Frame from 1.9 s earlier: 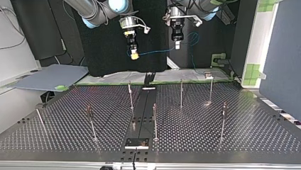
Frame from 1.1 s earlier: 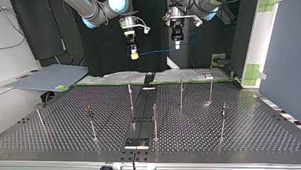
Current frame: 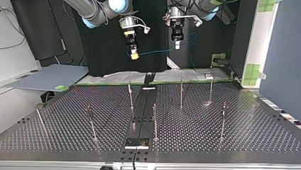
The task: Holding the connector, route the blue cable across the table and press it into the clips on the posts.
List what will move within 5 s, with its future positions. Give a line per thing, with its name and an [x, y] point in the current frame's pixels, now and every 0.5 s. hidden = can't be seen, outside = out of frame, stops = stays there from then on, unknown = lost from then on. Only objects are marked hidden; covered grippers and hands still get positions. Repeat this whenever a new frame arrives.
blue cable with connector: [181, 48] [181, 48] [181, 48] [181, 48] [182, 47] [182, 46] [184, 46] [187, 51] [192, 57] [200, 63] [206, 69]
robot's left gripper: [178, 48] [178, 48] [178, 48] [177, 48] [178, 47] [182, 45] [184, 42] [196, 47] [201, 59] [218, 66] [224, 74]
robot's right gripper: [135, 56] [135, 56] [135, 56] [136, 56] [136, 56] [135, 52] [137, 52] [146, 63] [157, 68] [163, 75] [167, 83]

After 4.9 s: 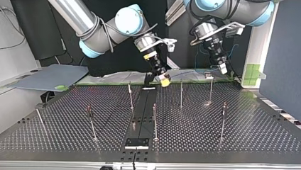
blue cable with connector: [206, 68] [208, 74] [212, 81] [214, 84] [216, 87] [217, 91] [218, 92] [218, 94] [218, 94] [217, 92] [216, 90]
robot's left gripper: [225, 73] [228, 84] [235, 94] [244, 103] [244, 112] [249, 120] [249, 123] [249, 126] [248, 122] [247, 117] [238, 105]
robot's right gripper: [166, 81] [169, 89] [175, 97] [181, 105] [178, 105] [177, 109] [177, 113] [177, 120] [177, 118] [176, 113] [175, 113]

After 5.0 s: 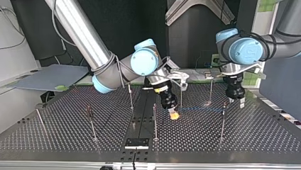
blue cable with connector: [216, 90] [214, 85] [215, 86] [216, 87] [216, 87] [215, 88] [215, 88] [214, 88] [214, 87] [211, 85] [208, 82]
robot's left gripper: [238, 105] [237, 94] [226, 85] [214, 90] [199, 101] [209, 107] [213, 115] [214, 117] [214, 113] [206, 99] [199, 86]
robot's right gripper: [175, 113] [174, 111] [172, 112] [171, 113] [170, 113] [168, 114] [168, 113] [168, 113] [168, 110] [166, 101] [163, 89]

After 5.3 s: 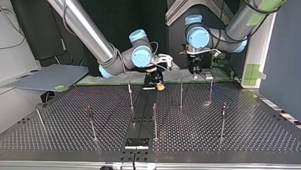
robot's left gripper: [196, 79] [193, 79] [193, 83] [195, 91] [197, 97] [198, 100] [198, 97] [194, 85] [189, 79] [182, 73] [173, 79]
robot's right gripper: [161, 85] [158, 84] [156, 86] [151, 90] [150, 94] [148, 96] [147, 96] [145, 94] [143, 94] stops

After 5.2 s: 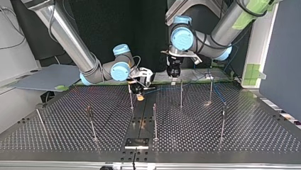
blue cable with connector: [206, 81] [206, 81] [206, 80] [205, 80] [204, 80] [204, 80] [202, 81] [200, 83] [198, 85] [194, 87] [193, 89]
robot's left gripper: [172, 81] [169, 87] [170, 91] [169, 94] [169, 95] [170, 94] [170, 94] [171, 99] [172, 98] [172, 101] [169, 109]
robot's right gripper: [141, 95] [141, 95] [141, 95] [141, 95] [141, 95] [140, 96] [139, 97] [135, 102] [131, 99] [122, 104] [119, 105]

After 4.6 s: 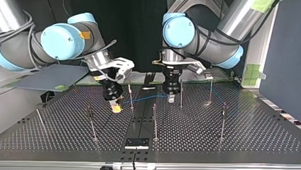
blue cable with connector: [193, 88] [193, 90] [193, 90] [191, 92] [189, 94] [187, 94] [186, 94] [185, 93] [183, 92] stops
robot's left gripper: [171, 102] [171, 111] [174, 116] [174, 124] [176, 125] [173, 119] [172, 107] [166, 96] [149, 93] [135, 98] [135, 110]
robot's right gripper: [119, 105] [119, 105] [120, 105] [113, 111] [108, 115] [107, 115] [107, 116] [106, 116] [103, 116] [103, 114] [102, 114]

